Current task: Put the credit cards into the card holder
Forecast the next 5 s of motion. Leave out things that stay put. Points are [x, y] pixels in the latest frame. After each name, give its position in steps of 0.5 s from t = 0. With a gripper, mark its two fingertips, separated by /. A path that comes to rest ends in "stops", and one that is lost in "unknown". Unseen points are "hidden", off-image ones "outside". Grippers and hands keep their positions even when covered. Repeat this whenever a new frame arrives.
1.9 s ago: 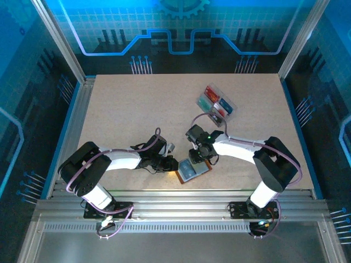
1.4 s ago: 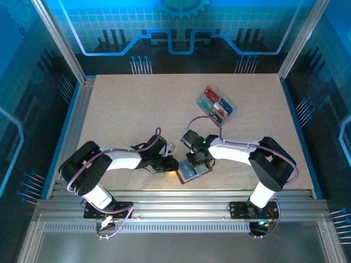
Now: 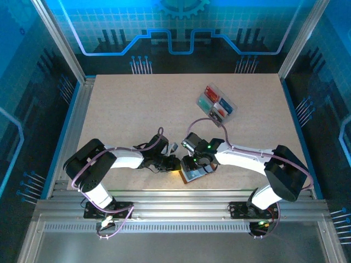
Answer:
brown leather card holder: [197, 169] [196, 169] [196, 169] [195, 169] [195, 169] [196, 169] [196, 169] [195, 169] [193, 169] [191, 167] [190, 166]
robot's left gripper: [179, 169]/[182, 169] [176, 169]/[179, 169] [175, 169]/[178, 168] [173, 168]/[176, 168] [173, 169]/[176, 168] [173, 169]/[176, 169] [174, 169]/[176, 169] [173, 169]/[176, 169] [174, 170]/[177, 169] [177, 168]/[179, 167] [166, 164]/[169, 163]
robot's right gripper: [185, 166]/[194, 164] [189, 169]/[190, 169] [184, 170]/[185, 170] [189, 165]/[197, 161] [205, 160]/[213, 157] [210, 158]/[212, 157] [208, 162]/[216, 159] [206, 162]/[215, 159] [203, 161]/[203, 161] [181, 167]/[181, 167] [175, 170]/[187, 166]

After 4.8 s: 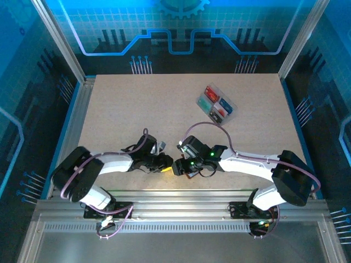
brown leather card holder: [190, 167] [190, 166] [189, 166] [191, 166] [194, 166] [197, 164] [201, 161] [197, 159] stops
robot's left gripper: [171, 167]/[174, 166] [163, 164]/[166, 162] [169, 155]/[173, 154] [182, 165]/[185, 165] [183, 166]/[186, 165] [180, 165]/[184, 164] [162, 163]/[167, 161] [163, 163]/[169, 162] [185, 155]/[192, 155] [185, 157]/[193, 158] [185, 157]/[193, 158]
robot's right gripper: [175, 170]/[183, 167] [192, 154]/[199, 153] [196, 166]/[201, 166] [192, 169]/[203, 166] [192, 167]/[202, 167] [206, 156]/[207, 156] [204, 156]/[210, 153] [197, 147]/[206, 145] [210, 152]/[216, 152] [209, 153]/[213, 153] [209, 153]/[211, 153]

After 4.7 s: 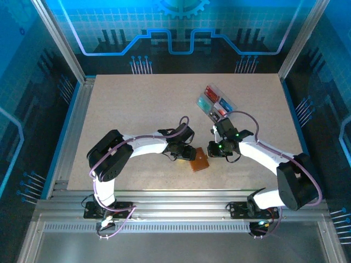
robot's left gripper: [185, 157]/[193, 158] [185, 157]/[193, 158] [186, 157]/[193, 158] [186, 157]/[193, 158] [186, 157]/[193, 158] [186, 157]/[193, 158] [186, 157]/[193, 158] [168, 148]/[185, 148] [122, 134]/[141, 131] [102, 131]/[122, 126] [104, 127]/[122, 123]
robot's right gripper: [210, 153]/[212, 153] [209, 153]/[210, 153] [207, 154]/[207, 154] [202, 156]/[202, 156] [201, 156]/[201, 156] [200, 157]/[200, 157] [199, 158]/[200, 158] [191, 147]/[203, 145] [222, 121]/[244, 123] [238, 136]/[259, 138] [234, 126]/[254, 127]

